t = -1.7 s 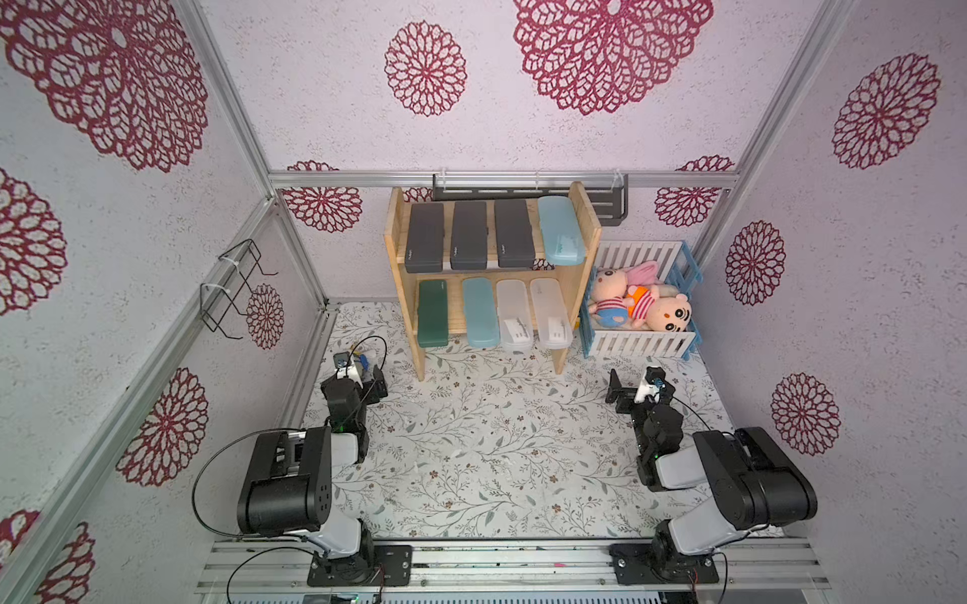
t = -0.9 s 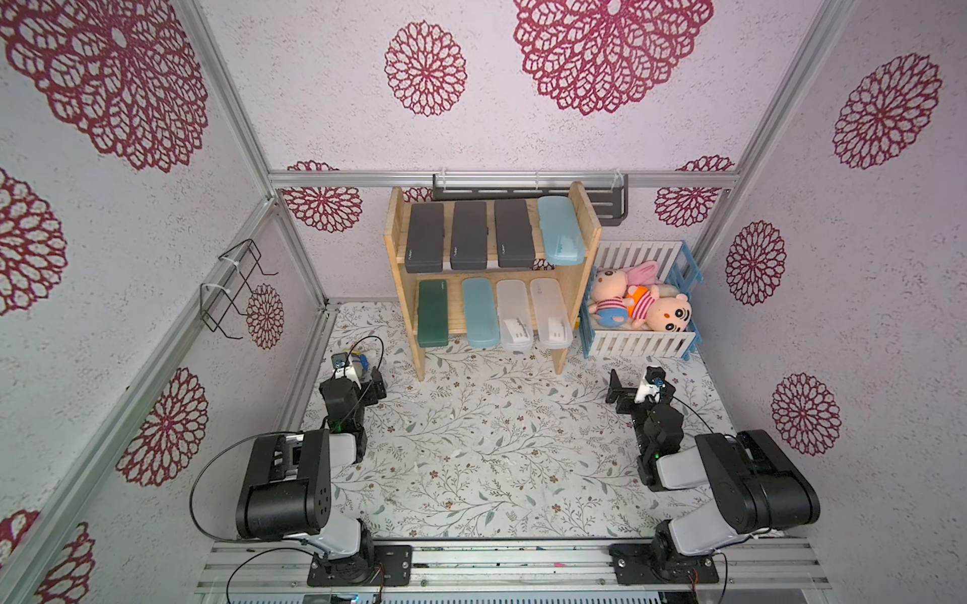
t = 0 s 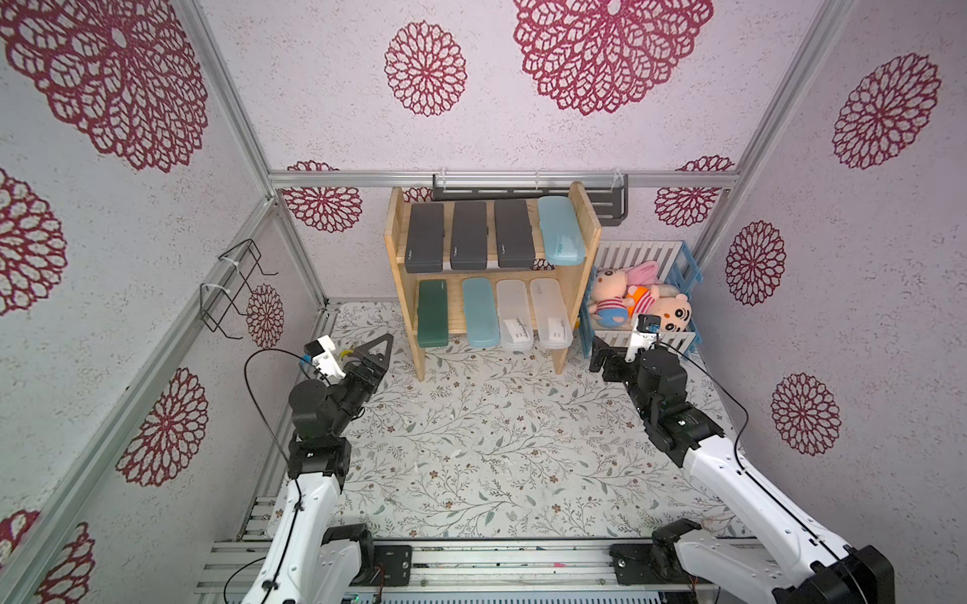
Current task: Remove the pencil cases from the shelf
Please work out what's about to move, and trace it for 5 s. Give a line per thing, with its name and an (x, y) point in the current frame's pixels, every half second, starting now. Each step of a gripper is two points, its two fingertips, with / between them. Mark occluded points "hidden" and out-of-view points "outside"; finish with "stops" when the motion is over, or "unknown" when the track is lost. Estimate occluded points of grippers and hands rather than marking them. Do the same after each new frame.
dark green pencil case: (432, 313) (432, 313) (432, 313) (432, 313) (432, 313) (433, 315) (429, 330) (419, 361) (416, 370) (412, 370) (432, 373)
robot's left gripper: (382, 356)/(391, 336) (415, 359)/(418, 336) (419, 353)/(422, 330) (425, 345)/(426, 328) (427, 343)/(428, 334) (426, 341)/(426, 340) (436, 362)/(437, 361) (410, 404)/(412, 405) (406, 412)/(409, 413) (403, 414)/(406, 415) (392, 412)/(415, 417)
robot's right gripper: (594, 339)/(637, 341) (587, 349)/(628, 351) (583, 348)/(624, 351) (579, 348)/(619, 350) (579, 343)/(617, 345) (583, 340)/(622, 342) (584, 335)/(624, 338) (496, 368)/(523, 362) (415, 373)/(448, 366) (394, 369)/(430, 364) (397, 373)/(426, 370)

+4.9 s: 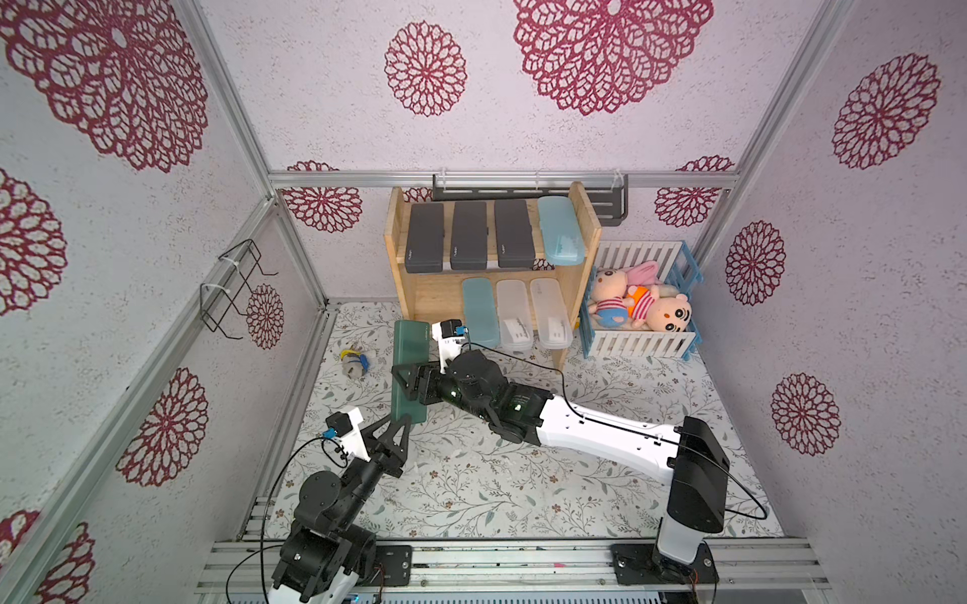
dark green pencil case: (409, 371) (523, 380) (596, 390) (611, 404) (612, 418) stops
robot's left gripper: (401, 414)/(408, 416) (380, 409)/(414, 413) (381, 408)/(415, 410) (380, 408)/(414, 410) (383, 410)/(416, 408) (386, 404)/(418, 400) (409, 382)/(432, 368) (447, 359)/(464, 338) (463, 352)/(477, 329) (471, 344)/(480, 324) (472, 341)/(479, 325)
robot's right gripper: (394, 370)/(422, 366) (492, 389)/(521, 382) (587, 402)/(618, 398) (605, 402)/(634, 397) (596, 417)/(623, 413) (592, 417)/(626, 415) (599, 376)/(638, 377) (612, 353)/(648, 360) (609, 350)/(643, 358) stops

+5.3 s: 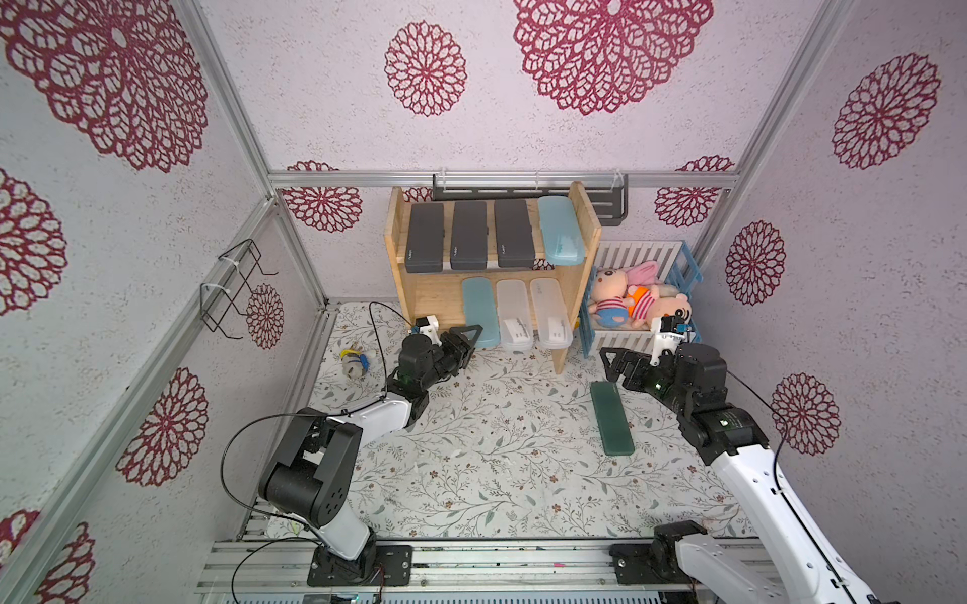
light blue pencil case: (481, 313) (454, 331) (426, 350) (407, 366) (405, 371) (405, 374) (502, 397) (573, 421) (574, 416) (579, 415) (585, 414)
robot's left gripper: (477, 337)/(480, 329) (468, 345)/(469, 345) (418, 393)/(418, 393) (409, 406)/(409, 407) (405, 409)/(406, 410) (407, 413)/(410, 414) (389, 409)/(420, 415) (394, 406)/(424, 410) stops
robot's right gripper: (600, 351)/(634, 358) (577, 346)/(611, 347) (449, 389)/(484, 374) (385, 381)/(425, 366) (383, 381)/(422, 367) (384, 384)/(416, 372) (482, 406)/(512, 399) (555, 426)/(585, 425) (553, 415)/(583, 413) (562, 418)/(592, 416) (568, 417)/(603, 415)

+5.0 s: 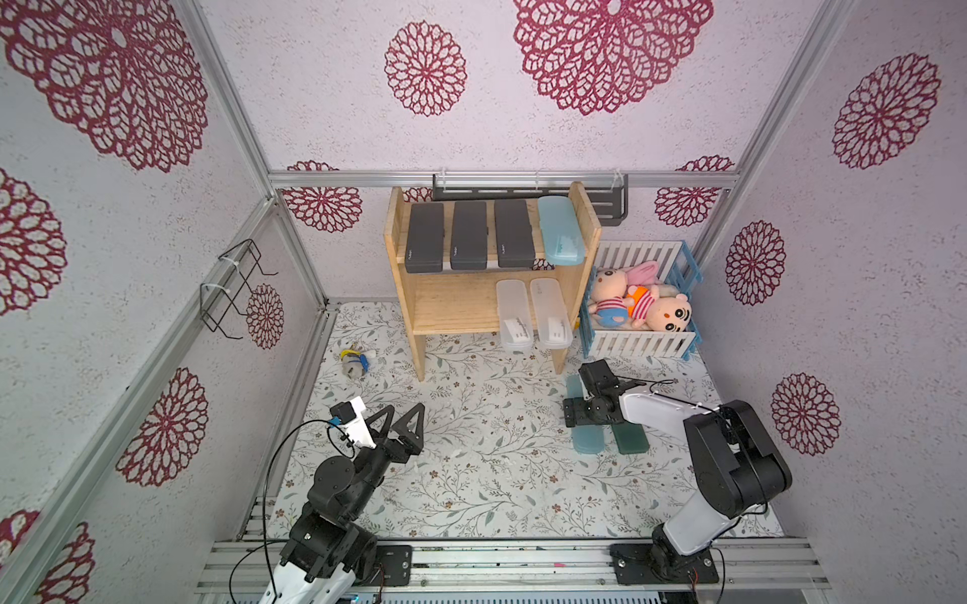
translucent white pencil case: (514, 314) (514, 314) (514, 314) (514, 314) (514, 313) (490, 325) (419, 355) (400, 367) (397, 371) (400, 374) (407, 374)
robot's left gripper: (393, 407)/(423, 406) (417, 402)/(440, 392) (478, 363)/(491, 343) (504, 352)/(513, 331) (513, 345)/(515, 340) (498, 359)/(499, 358) (423, 404)/(424, 404) (405, 418)/(406, 419) stops
robot's right gripper: (568, 417)/(603, 415) (561, 396)/(597, 394) (572, 371)/(608, 374) (574, 381)/(610, 385) (577, 384)/(614, 387) (560, 382)/(596, 380) (462, 384)/(492, 373) (382, 369)/(418, 357) (376, 377)/(417, 366) (380, 385)/(418, 374) (387, 391)/(423, 380)

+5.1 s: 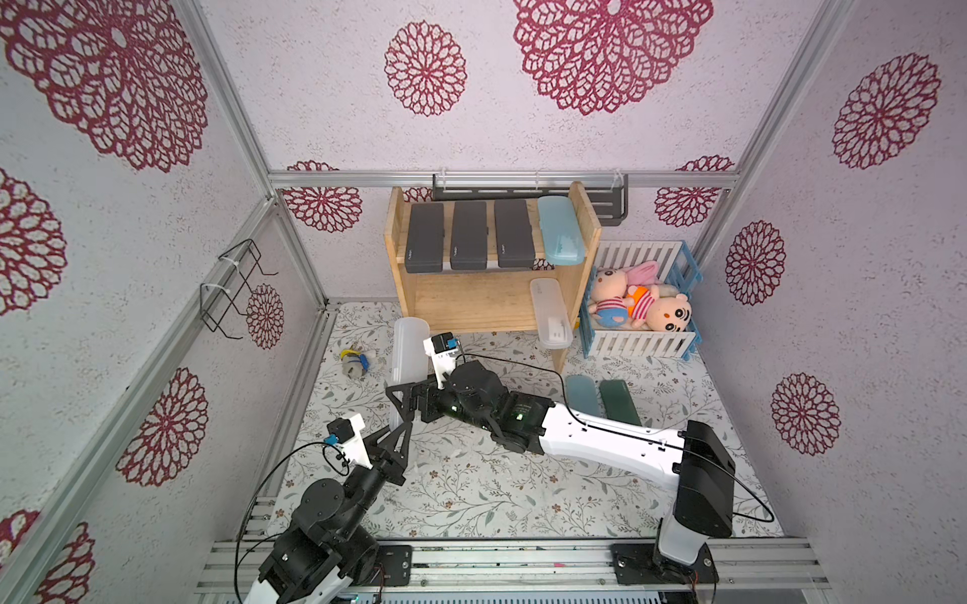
translucent white pencil case: (408, 374) (408, 373) (449, 385) (541, 414) (557, 411) stops
robot's left gripper: (407, 422)/(408, 422) (407, 422)/(408, 422) (388, 416)/(421, 421) (389, 415)/(423, 417) (399, 409)/(432, 411) (399, 409)/(433, 411) (400, 409)/(434, 410) (419, 398)/(450, 395) (483, 371)/(506, 362) (528, 357)/(543, 343) (546, 349)/(557, 335)
robot's right gripper: (388, 389)/(424, 378) (392, 382)/(422, 374) (434, 394)/(464, 388) (524, 420)/(554, 419) (540, 417)/(569, 416) (535, 411)/(564, 408) (540, 413)/(568, 410) (539, 393)/(575, 390) (579, 359)/(616, 362) (586, 357)/(622, 362) (591, 352)/(626, 358)

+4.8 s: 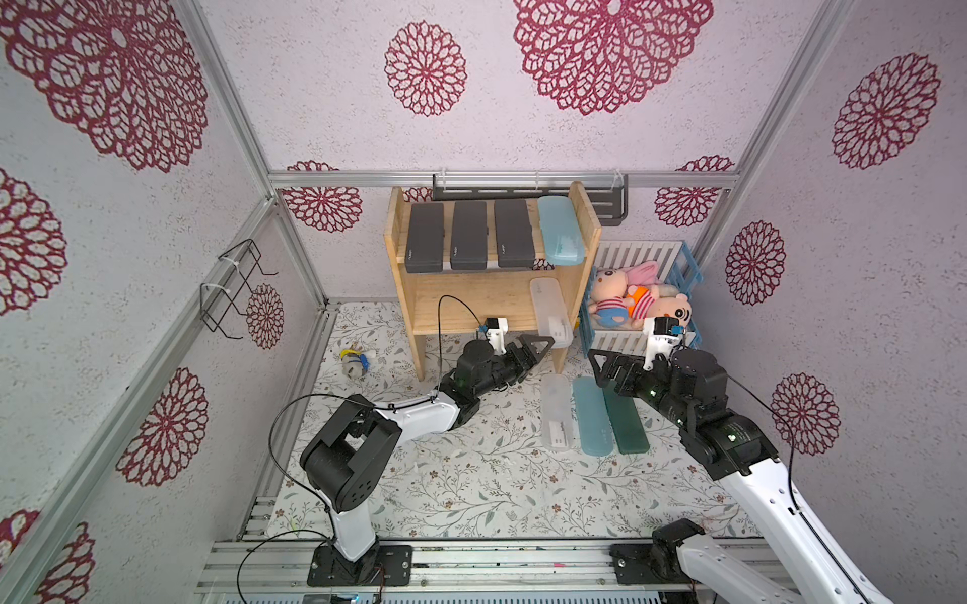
translucent white pencil case: (550, 313) (550, 313) (550, 313) (549, 313) (526, 326) (495, 354) (482, 362) (478, 365) (478, 367) (505, 392) (518, 410)
robot's left gripper: (540, 354)/(553, 340) (548, 349)/(558, 337) (553, 341)/(560, 333) (554, 340)/(556, 338) (525, 368)/(526, 368) (490, 403)/(491, 403) (477, 409)/(478, 409) (473, 413)/(474, 413) (463, 410)/(477, 413) (422, 408)/(458, 409) (420, 410)/(458, 410)
robot's right gripper: (589, 353)/(625, 358) (594, 349)/(629, 354) (598, 347)/(634, 352) (597, 347)/(634, 352) (578, 352)/(609, 355) (506, 362)/(537, 360) (477, 358)/(511, 358) (463, 362)/(496, 360) (458, 366)/(487, 364) (488, 391)/(518, 391) (502, 409)/(532, 411)

